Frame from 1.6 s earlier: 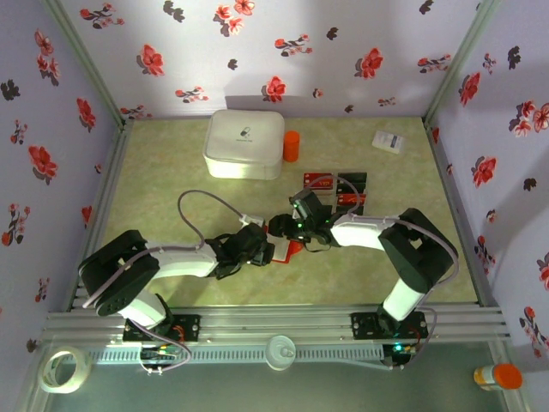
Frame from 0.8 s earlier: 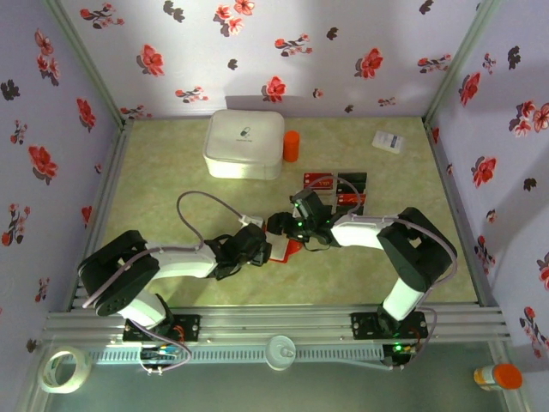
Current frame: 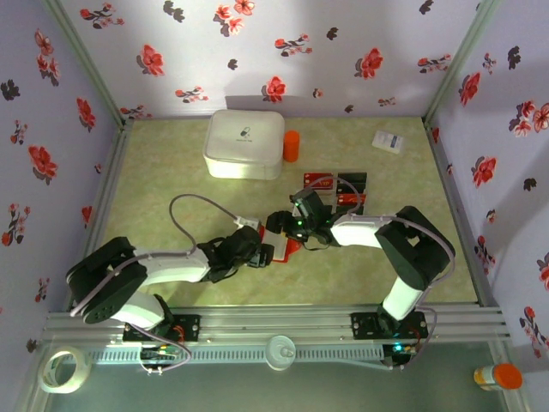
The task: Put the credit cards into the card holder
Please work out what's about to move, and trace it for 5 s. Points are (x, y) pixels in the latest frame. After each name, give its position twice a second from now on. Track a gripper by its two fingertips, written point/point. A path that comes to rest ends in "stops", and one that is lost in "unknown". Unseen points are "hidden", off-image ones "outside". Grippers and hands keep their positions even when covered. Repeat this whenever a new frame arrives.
robot's left gripper: (246, 244)/(269, 249) (239, 235)/(266, 241) (252, 230)/(274, 236) (260, 236)/(276, 241) (254, 248)/(267, 252) (253, 247)/(271, 252) (254, 247)/(267, 250) (255, 247)/(264, 249) (255, 247)/(264, 249) (254, 247)/(264, 249) (244, 241)/(269, 247)
robot's right gripper: (268, 226)/(282, 231) (266, 226)/(278, 231) (266, 226)/(278, 232) (267, 226)/(279, 232) (268, 227)/(279, 232) (268, 228)/(278, 233) (263, 228)/(273, 232) (264, 221)/(279, 228) (265, 222)/(279, 229) (261, 222)/(275, 229) (255, 222)/(269, 229)

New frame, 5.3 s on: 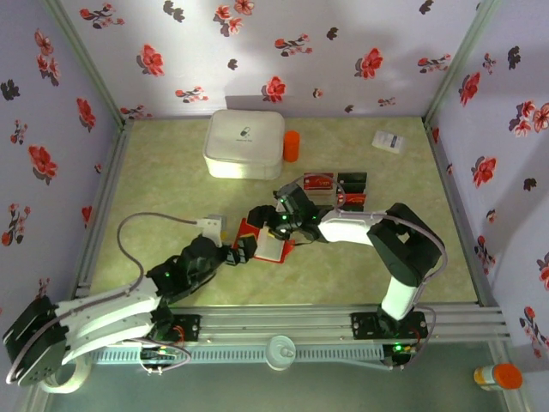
robot's left gripper: (227, 231)/(253, 235) (206, 235)/(234, 234) (201, 241)/(229, 239) (201, 242)/(229, 238) (204, 235)/(233, 230) (215, 225)/(245, 224) (216, 231)/(246, 232) stops
robot's right gripper: (248, 222)/(262, 230) (234, 218)/(248, 226) (233, 222)/(247, 230) (234, 228)/(247, 235) (244, 214)/(255, 220) (269, 213)/(280, 216) (298, 210)/(313, 212) (296, 219)/(311, 221) (289, 207)/(304, 210) (282, 191)/(296, 193) (306, 179)/(320, 177)

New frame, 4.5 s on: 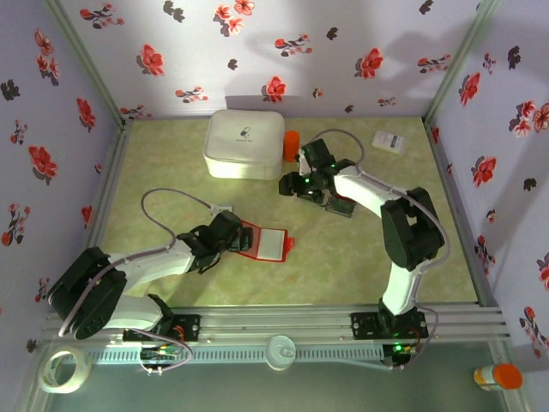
red credit card: hidden hidden hidden hidden hidden hidden hidden hidden (264, 219) (261, 225) (257, 231)
robot's left gripper: (216, 232)/(246, 233) (216, 234)/(245, 234) (216, 234)/(245, 234) (216, 234)/(245, 234) (216, 234)/(246, 234) (217, 234)/(246, 234) (217, 234)/(246, 234) (213, 233)/(243, 231) (203, 234)/(232, 230) (202, 238)/(232, 235) (209, 235)/(238, 234)
robot's right gripper: (282, 191)/(296, 193) (306, 179)/(321, 177) (307, 180)/(319, 174) (311, 179)/(319, 174) (312, 179)/(316, 176) (308, 181)/(308, 181) (298, 168)/(299, 168) (280, 201)/(280, 201) (264, 217)/(264, 217) (261, 227)/(261, 227) (261, 230)/(262, 230)

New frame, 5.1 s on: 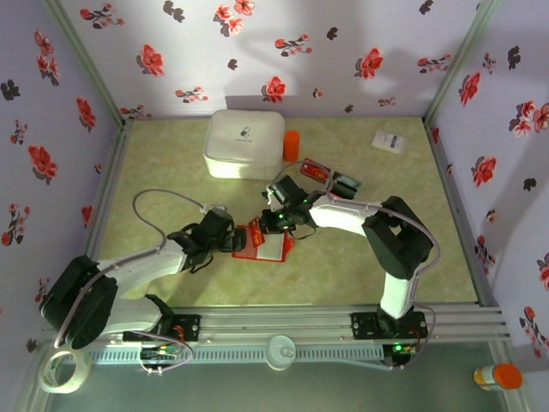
red credit card: (256, 232) (261, 231) (265, 231) (269, 231) (268, 230) (267, 233) (266, 234) (265, 236) (264, 240) stops
robot's right gripper: (261, 230)/(262, 230) (260, 229)/(261, 229) (271, 229)/(272, 229) (275, 231)/(276, 231) (273, 230)/(274, 231) (273, 233)/(273, 233) (271, 233)/(271, 234) (270, 236)/(271, 236) (270, 241)/(270, 241) stops

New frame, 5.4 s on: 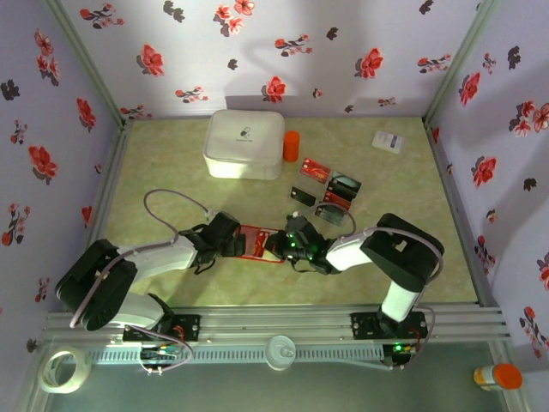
red credit card: (262, 244) (259, 244) (257, 244) (252, 242) (249, 242) (247, 241) stops
robot's left gripper: (209, 241)/(238, 242) (208, 241)/(238, 242) (208, 241)/(238, 242) (208, 241)/(237, 242) (204, 243)/(233, 242) (199, 245)/(229, 242) (199, 246)/(229, 243) (199, 243)/(229, 240) (198, 234)/(229, 230) (205, 224)/(236, 220) (212, 222)/(242, 218)
robot's right gripper: (265, 245)/(266, 245) (263, 245)/(269, 248) (262, 241)/(263, 241) (258, 242)/(259, 242) (254, 241)/(255, 241) (256, 239)/(256, 239) (254, 241)/(254, 241) (250, 239)/(251, 239) (267, 228)/(281, 229) (278, 238)/(295, 239) (300, 232)/(301, 232)

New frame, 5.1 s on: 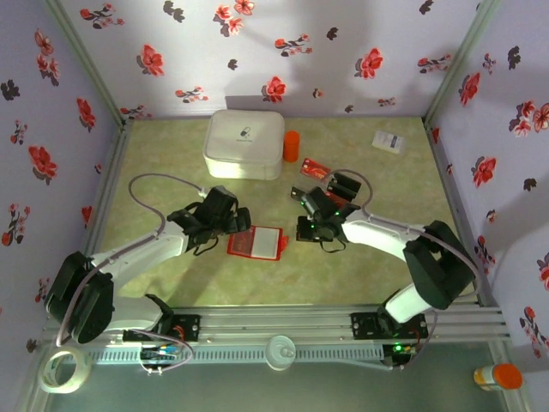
red card holder: (256, 242) (256, 242) (256, 242) (256, 242) (256, 242) (256, 242) (259, 242) (264, 243) (270, 243) stops
red credit card: (243, 240) (243, 240) (243, 240) (243, 240) (243, 240) (243, 240) (245, 240) (251, 241) (256, 241) stops
robot's left gripper: (213, 222)/(243, 217) (217, 224)/(246, 215) (225, 220)/(253, 212) (230, 220)/(259, 213) (231, 220)/(260, 215) (232, 222)/(261, 217) (232, 222)/(261, 217) (237, 225)/(266, 220) (251, 229)/(276, 227) (264, 229)/(273, 228) (263, 235)/(274, 235)
robot's right gripper: (303, 233)/(304, 233) (310, 230)/(319, 231) (304, 223)/(306, 223) (289, 229)/(301, 232) (288, 232)/(288, 232) (281, 229)/(292, 232) (285, 237)/(286, 237) (301, 239)/(305, 240) (298, 227)/(300, 228) (288, 229)/(288, 229) (287, 232)/(287, 232)

